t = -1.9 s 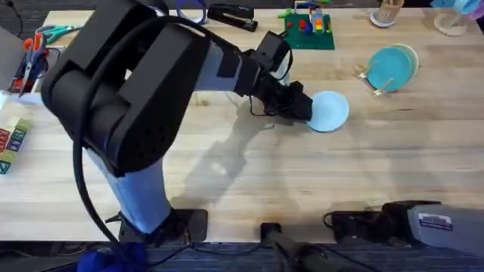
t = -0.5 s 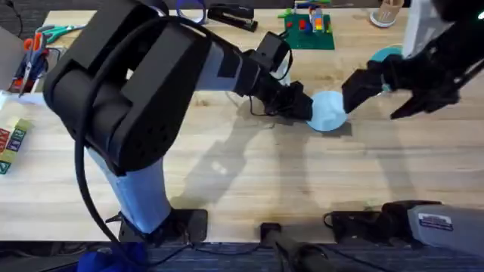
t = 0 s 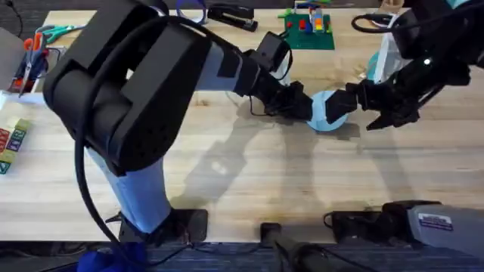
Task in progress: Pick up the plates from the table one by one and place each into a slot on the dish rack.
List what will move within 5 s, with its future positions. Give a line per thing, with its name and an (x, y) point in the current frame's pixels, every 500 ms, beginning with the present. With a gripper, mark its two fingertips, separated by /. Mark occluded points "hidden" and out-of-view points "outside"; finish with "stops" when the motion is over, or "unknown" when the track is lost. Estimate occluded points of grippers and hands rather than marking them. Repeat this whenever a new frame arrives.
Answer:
light blue plate: (327, 111) (327, 111) (327, 111) (327, 112) (327, 112) (327, 112) (327, 112) (326, 109) (325, 107) (328, 104) (338, 98)
robot's left gripper: (309, 116)/(309, 116) (309, 116)/(309, 116) (309, 117)/(309, 117) (308, 117)/(308, 117) (308, 117)/(308, 117) (308, 117)/(308, 117) (308, 117)/(308, 117) (308, 116)/(308, 116) (308, 115)/(308, 115) (305, 110)/(305, 110) (292, 91)/(292, 91)
robot's right gripper: (333, 121)/(368, 127) (329, 102)/(363, 109) (318, 108)/(349, 118) (325, 100)/(352, 114) (323, 102)/(345, 117) (317, 100)/(337, 115) (317, 102)/(332, 113) (325, 107)/(326, 108) (325, 107)/(326, 107) (331, 110)/(331, 110) (336, 98)/(336, 98)

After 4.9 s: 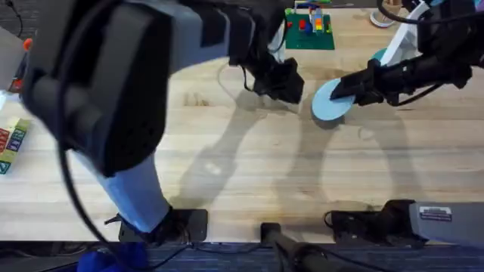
light blue plate: (333, 100) (358, 91) (403, 49) (456, 29) (472, 24) (482, 18) (482, 20) (481, 29) (464, 39) (450, 43) (435, 46)
robot's left gripper: (297, 99)/(297, 99) (253, 65)/(254, 65) (224, 50)/(262, 60) stops
robot's right gripper: (335, 99)/(335, 99) (360, 90)/(360, 90) (405, 47)/(405, 47) (462, 21)/(462, 21) (477, 13)/(477, 13) outside outside outside (465, 35)/(465, 35) (442, 43)/(442, 43) (435, 43)/(435, 42)

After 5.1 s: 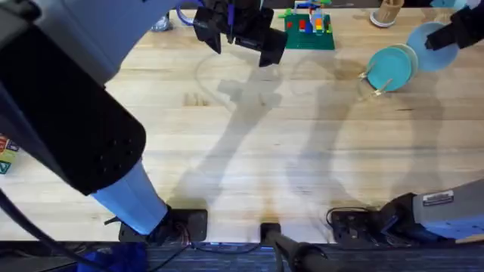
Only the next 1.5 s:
light blue plate: (433, 47) (425, 51) (421, 56) (419, 57)
robot's right gripper: (432, 44)/(432, 44) (424, 50)/(424, 50) (420, 52)/(421, 52) (419, 52)/(423, 50)

